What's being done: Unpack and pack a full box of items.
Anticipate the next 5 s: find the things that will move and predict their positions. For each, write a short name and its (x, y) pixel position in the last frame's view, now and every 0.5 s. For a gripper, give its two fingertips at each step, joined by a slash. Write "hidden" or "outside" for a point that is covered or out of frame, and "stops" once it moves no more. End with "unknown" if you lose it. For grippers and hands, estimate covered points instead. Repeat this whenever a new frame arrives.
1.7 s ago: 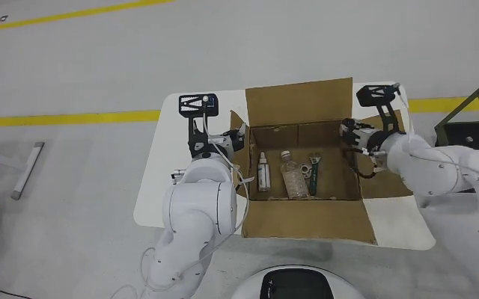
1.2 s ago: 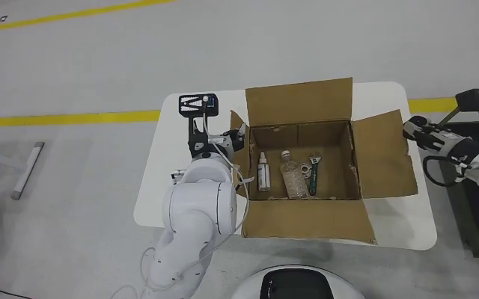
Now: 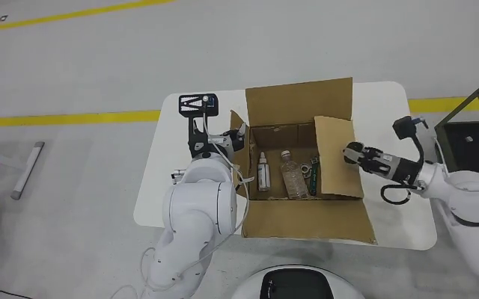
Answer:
robot's left gripper: (190, 129)/(248, 126) (190, 129)/(248, 126) (191, 136)/(212, 135) (224, 150)/(224, 150) (254, 147)/(254, 147) (273, 155)/(273, 155) (258, 154)/(274, 159) (198, 164)/(249, 170) (197, 162)/(248, 167) (185, 165)/(237, 175) (172, 209)/(220, 219)
robot's right gripper: (342, 151)/(342, 151) (326, 158)/(326, 158) (372, 112)/(372, 112) (364, 101)/(365, 102) (343, 97)/(343, 97) (344, 93)/(344, 93) (343, 97)/(343, 97) (332, 123)/(332, 123) (328, 138)/(329, 138) stops

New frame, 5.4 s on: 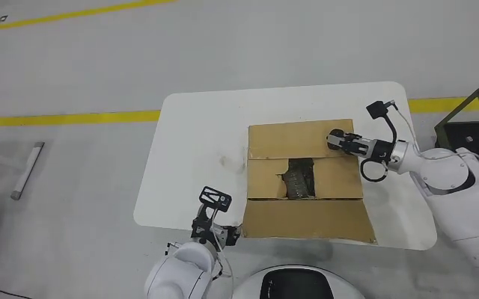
clear tape strip: (241, 173) (243, 175) (244, 176) (244, 176) (244, 176) (244, 176) (244, 176) (244, 176) (242, 172) (239, 155) (250, 152)
robot's left gripper: (200, 208)/(246, 228) (209, 183)/(257, 204) (209, 168)/(256, 181) (207, 170)/(252, 183) (198, 167)/(246, 176) (191, 164)/(239, 173) (200, 165)/(242, 177) (209, 170)/(249, 188) (209, 156)/(251, 170) (203, 151)/(248, 158) (210, 135)/(257, 143)
robot's right gripper: (325, 138)/(325, 138) (324, 135)/(324, 135) (333, 125)/(333, 125) (319, 146)/(319, 146) (315, 147)/(315, 147) (315, 148)/(315, 148) (317, 147)/(317, 147) (317, 147)/(318, 146) (316, 147)/(316, 147) (316, 146)/(316, 146) (318, 140)/(318, 140)

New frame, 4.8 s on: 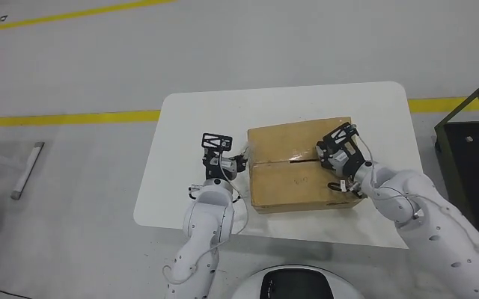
clear tape strip: (246, 152) (255, 150) (271, 152) (287, 155) (292, 156) stops
robot's left gripper: (205, 142)/(252, 150) (222, 128)/(270, 141) (257, 123)/(303, 146) (289, 124)/(333, 153) (261, 117)/(312, 140) (191, 151)/(227, 155) (193, 162)/(196, 163) (168, 165)/(220, 168) stops
robot's right gripper: (315, 147)/(315, 147) (327, 131)/(328, 131) (375, 115)/(376, 115) (399, 120)/(400, 119) (386, 117)/(386, 117) (332, 133)/(332, 133) (321, 141)/(321, 141) (258, 160)/(258, 160) (268, 156)/(268, 156) (275, 150)/(275, 150) (289, 146)/(290, 146)

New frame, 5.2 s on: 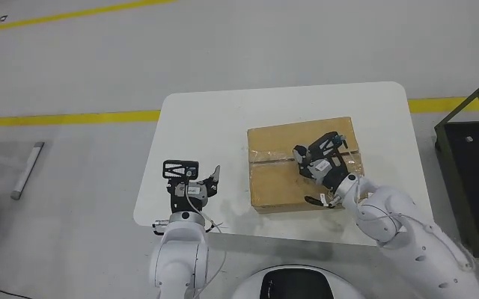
robot's left gripper: (168, 165)/(222, 168) (172, 163)/(226, 167) (177, 162)/(231, 166) (177, 162)/(231, 166) (173, 161)/(227, 165) (172, 161)/(227, 164) (173, 161)/(227, 164) (204, 145)/(241, 151) (226, 145)/(240, 148) (204, 146)/(259, 157) (204, 146)/(259, 157)
robot's right gripper: (291, 151)/(292, 151) (341, 125)/(347, 122) (367, 148)/(364, 141) (365, 131)/(368, 138) (351, 129)/(358, 139) (339, 133)/(347, 140) (337, 140)/(337, 140) (344, 141)/(344, 141) (356, 132)/(359, 133) (333, 136)/(343, 137) (328, 145)/(334, 145)

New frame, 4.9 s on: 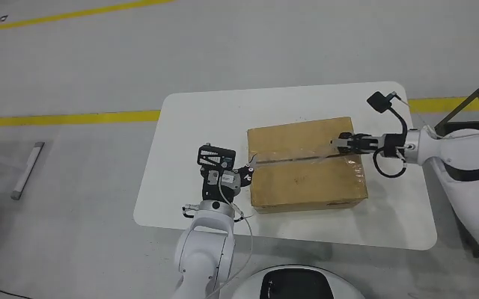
robot's left gripper: (204, 146)/(259, 157) (204, 146)/(259, 157) (204, 146)/(259, 157) (207, 147)/(262, 158) (248, 137)/(271, 143) (269, 140)/(269, 140) (280, 143)/(281, 143) (280, 149)/(280, 149) (278, 152)/(278, 152) (278, 154)/(278, 154) (278, 148)/(278, 148)
robot's right gripper: (330, 143)/(338, 143) (326, 150)/(328, 150) (335, 150)/(335, 150) (347, 143)/(347, 143) (347, 146)/(347, 146) (350, 140)/(350, 140) (350, 144)/(350, 144) (349, 148)/(349, 148) (351, 148)/(351, 147) (349, 148)/(360, 134) (375, 111)/(393, 96)

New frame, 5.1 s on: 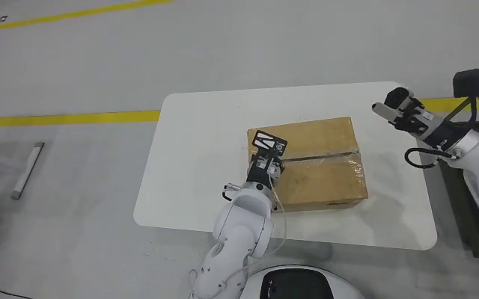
robot's left gripper: (273, 145)/(274, 145) (214, 146)/(215, 146) (186, 148)/(219, 151) (175, 151)/(229, 155) (175, 151)/(229, 155) (175, 151)/(229, 155) (175, 151)/(229, 155) (175, 151)/(229, 155) (175, 151)/(229, 155) (175, 151)/(229, 155) (186, 147)/(243, 156)
robot's right gripper: (373, 109)/(390, 95) (342, 121)/(343, 120) (314, 141)/(314, 141) (290, 153)/(290, 152) (299, 153)/(299, 153) (315, 147)/(315, 147) (324, 145)/(325, 145) (341, 143)/(341, 143) (403, 128)/(403, 128) (355, 168)/(356, 168) (406, 152)/(407, 152)

